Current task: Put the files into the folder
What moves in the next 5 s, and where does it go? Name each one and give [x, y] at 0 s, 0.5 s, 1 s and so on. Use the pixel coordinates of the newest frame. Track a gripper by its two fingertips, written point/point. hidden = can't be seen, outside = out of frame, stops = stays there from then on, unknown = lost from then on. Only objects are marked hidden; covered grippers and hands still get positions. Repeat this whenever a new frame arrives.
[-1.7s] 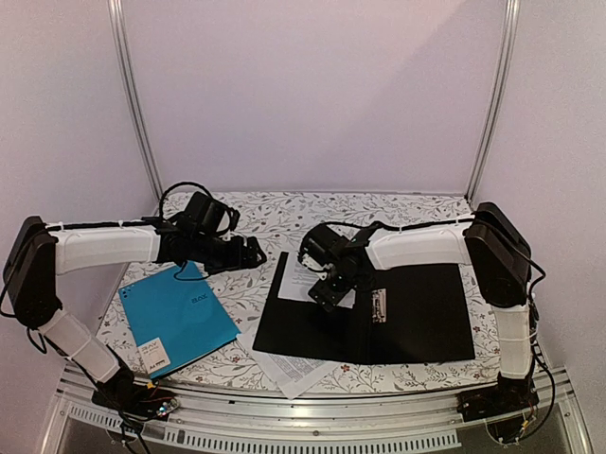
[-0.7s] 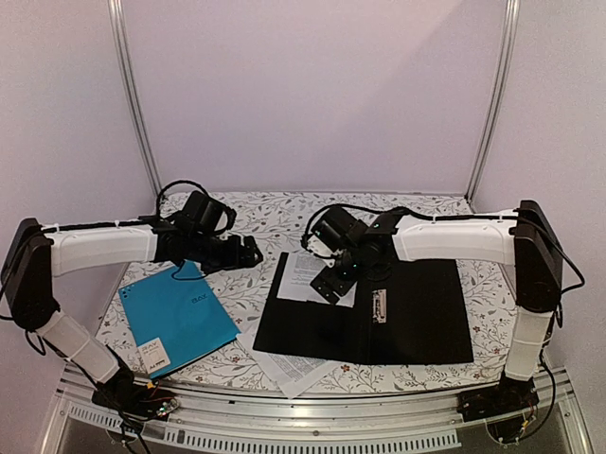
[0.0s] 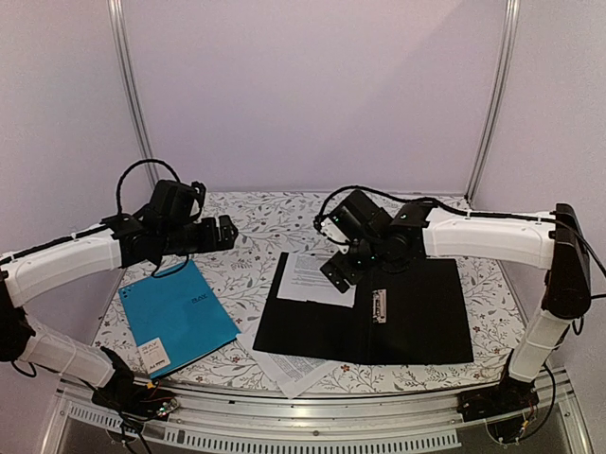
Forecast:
robot's left gripper: [201, 238]/[236, 232] [229, 234]/[261, 231] [289, 258]/[315, 259] [308, 271]/[330, 267] [308, 276]/[330, 271] [307, 284]/[329, 279] stops
robot's right gripper: [329, 276]/[358, 248] [349, 236]/[383, 222] [349, 236]/[381, 234] [338, 231]/[369, 233] [334, 238]/[362, 244] [331, 239]/[359, 247] [330, 244]/[357, 253] [327, 247]/[353, 257] [324, 245]/[348, 256] [322, 242]/[345, 254] [313, 241]/[336, 252]

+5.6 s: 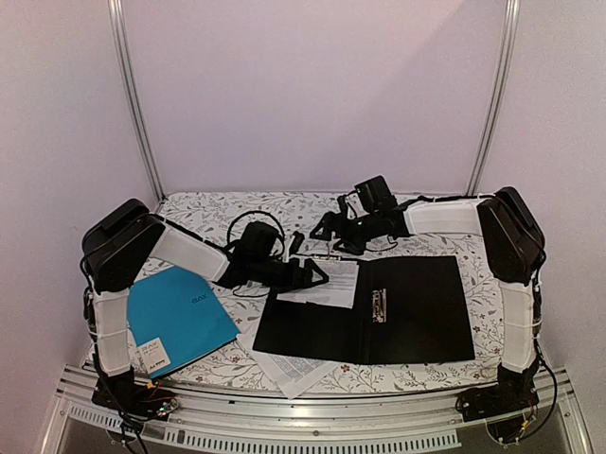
robot's left gripper: [306, 285]/[328, 280] [306, 285]/[327, 280] [305, 284]/[327, 279] [305, 284]/[327, 279] [300, 274]/[323, 271] [299, 235]/[321, 238] [307, 240]/[325, 244] [308, 236]/[327, 240] [306, 235]/[323, 239] [308, 231]/[324, 235] [310, 239]/[321, 242]
robot's right gripper: [311, 236]/[333, 247] [321, 252]/[343, 263] [326, 260]/[347, 271] stops

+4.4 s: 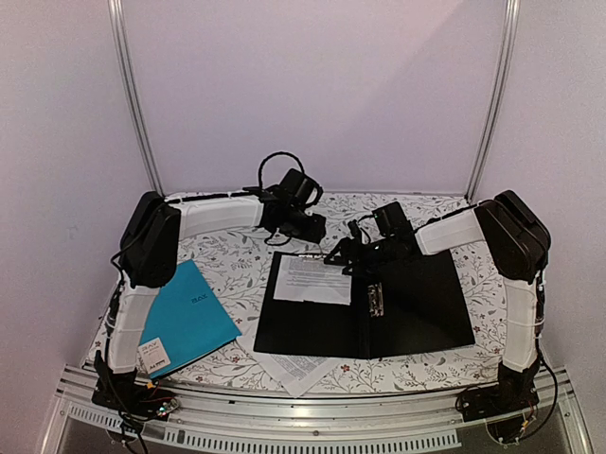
robot's left gripper: [307, 231]/[324, 234] [310, 239]/[321, 242] [310, 239]/[320, 242] [310, 239]/[320, 241] [311, 232]/[320, 234] [311, 232]/[319, 234] [311, 235]/[318, 236] [311, 237]/[317, 238] [311, 237]/[316, 238] [312, 237]/[314, 237] [310, 238]/[310, 238]

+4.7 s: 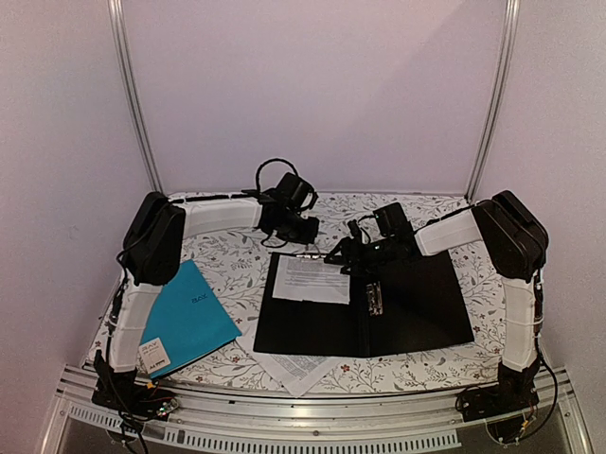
black folder: [362, 302] [362, 302] [362, 303] [361, 305] [359, 309] [359, 319] [359, 324] [360, 327] [361, 329] [357, 330] [354, 330]
white printed document: [312, 296] [312, 298] [312, 299] [310, 303] [307, 306] [307, 309] [308, 311] [309, 313] [310, 314] [308, 314] [305, 314]
densely printed paper sheet: [295, 348] [298, 350] [301, 353] [301, 358] [297, 361] [289, 363] [287, 365] stops
robot's left gripper: [311, 237]/[312, 237] [308, 240]/[308, 240] [302, 245]/[302, 245] [296, 252]/[296, 252] [298, 253]/[298, 253] [309, 256]/[309, 256] [313, 262]/[313, 262] [314, 263]/[314, 263] stops
robot's right gripper: [326, 262]/[342, 272] [326, 262]/[342, 272] [325, 263]/[341, 272] [324, 256]/[339, 263] [325, 254]/[340, 259] [328, 259]/[345, 263] [326, 262]/[344, 254] [332, 280]/[345, 268] [332, 280]/[341, 270] [332, 280]/[337, 273] [331, 279]/[335, 273]

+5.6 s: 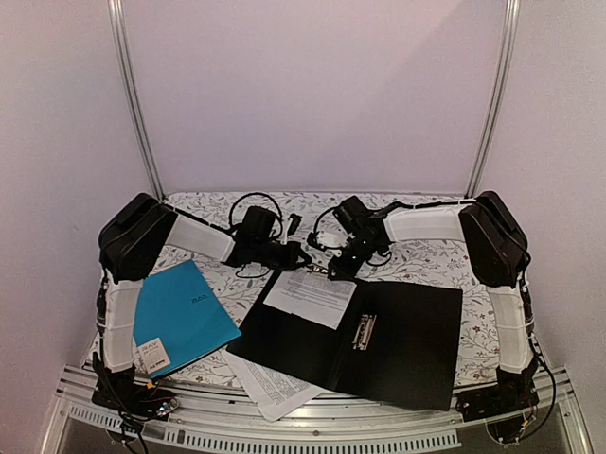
black folder: [351, 330] [351, 330] [347, 329] [344, 328] [343, 330] [343, 331] [341, 336] stops
white printed document: [303, 313] [303, 313] [300, 310] [298, 309] [296, 311] [296, 312] [294, 318] [292, 318] [289, 321] stops
densely printed paper sheet: [284, 367] [284, 367] [283, 366] [283, 366] [281, 370] [281, 371] [281, 379] [282, 382] stops
robot's left gripper: [307, 266]/[307, 266] [305, 268]/[305, 268] [302, 269]/[302, 269] [302, 268]/[302, 268] [296, 267]/[296, 267] [297, 266]/[297, 266] [293, 271]/[295, 271] [283, 272]/[295, 271] [273, 275]/[290, 273] [269, 250]/[290, 246] [244, 266]/[268, 266]
robot's right gripper: [331, 278]/[335, 272] [331, 278]/[335, 272] [331, 276]/[334, 271] [330, 276]/[333, 270] [326, 278]/[329, 273] [326, 278]/[328, 274] [323, 281]/[325, 277] [330, 276]/[330, 276] [334, 272]/[334, 272] [338, 248]/[355, 235] [336, 310]/[364, 292]

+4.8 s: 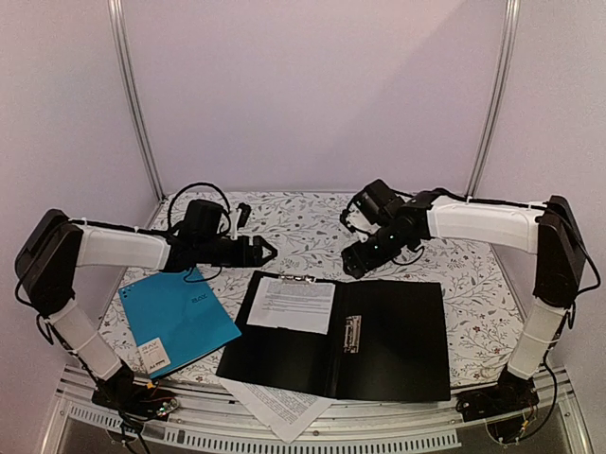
black folder: [338, 335] [338, 335] [340, 334] [345, 328] [345, 326] [346, 325] [347, 323] [345, 325] [344, 327] [343, 321] [351, 315]
white printed document: [288, 322] [288, 322] [291, 320] [295, 318] [297, 314] [299, 310] [300, 307] [299, 307] [299, 307] [306, 291] [325, 279]
densely printed paper sheet: [283, 386] [283, 386] [288, 386] [296, 381] [293, 377] [289, 372] [287, 369] [285, 368] [283, 367] [288, 356] [291, 344]
robot's left gripper: [253, 255]/[276, 253] [244, 267]/[268, 269] [250, 300]/[275, 308] [263, 301]/[290, 311] [276, 271]/[302, 278] [273, 255]/[300, 263] [255, 292]/[280, 307] [246, 330]/[269, 351] [252, 346]/[272, 374] [264, 328]/[282, 360] [271, 294]/[292, 319]
robot's right gripper: [344, 272]/[369, 258] [338, 336]/[364, 320] [349, 330]/[363, 323] [353, 320]/[375, 313] [362, 301]/[395, 294] [374, 284]/[409, 276] [374, 269]/[401, 265] [379, 281]/[395, 282] [382, 284]/[394, 286] [386, 291]/[394, 293] [401, 294]/[401, 294]

